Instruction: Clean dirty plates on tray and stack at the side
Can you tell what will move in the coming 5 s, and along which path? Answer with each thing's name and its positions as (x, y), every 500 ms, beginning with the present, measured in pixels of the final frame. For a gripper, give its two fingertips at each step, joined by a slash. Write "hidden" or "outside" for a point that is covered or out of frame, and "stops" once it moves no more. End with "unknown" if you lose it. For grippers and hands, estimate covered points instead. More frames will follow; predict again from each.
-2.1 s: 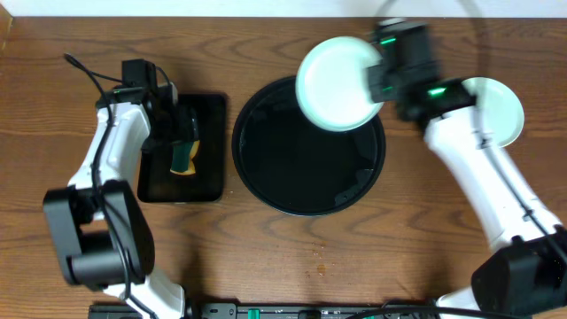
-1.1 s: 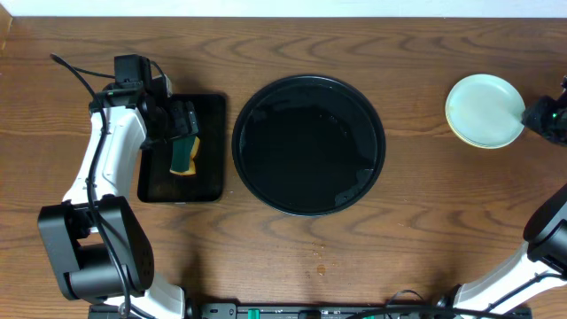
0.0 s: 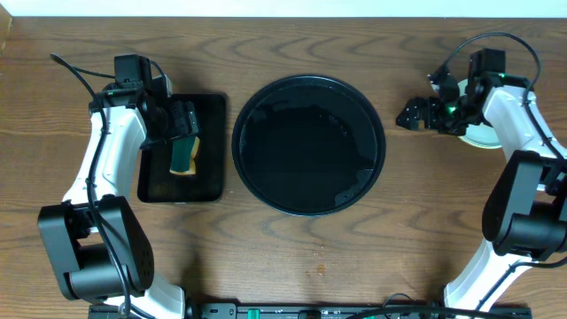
robot's left gripper: (164, 133)/(197, 124) (164, 133)/(197, 124) (164, 133)/(197, 124) (164, 133)/(197, 124) (164, 133)/(197, 124) (164, 133)/(197, 124) (164, 133)/(197, 124) (164, 133)/(197, 124) (164, 133)/(197, 124) (161, 130)/(195, 121) (145, 102)/(191, 99)
robot's right gripper: (397, 121)/(429, 126) (396, 122)/(429, 126) (439, 84)/(492, 72) (477, 189)/outside (438, 179)/(507, 168) (418, 175)/(473, 167) (410, 184)/(460, 177) stops

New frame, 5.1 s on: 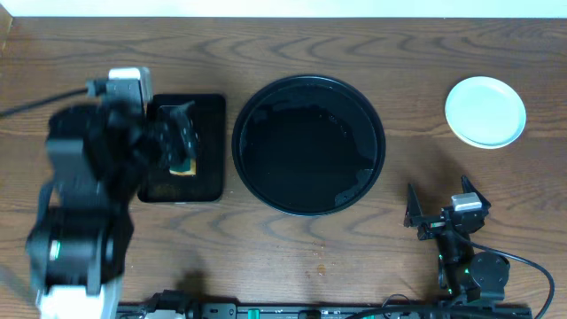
robot's left gripper: (146, 105)/(195, 105) (125, 174)/(182, 182) (149, 187)/(196, 191) (136, 165)/(188, 173) (152, 166)/(196, 170) (159, 178)/(199, 177) (157, 182)/(196, 179) stops

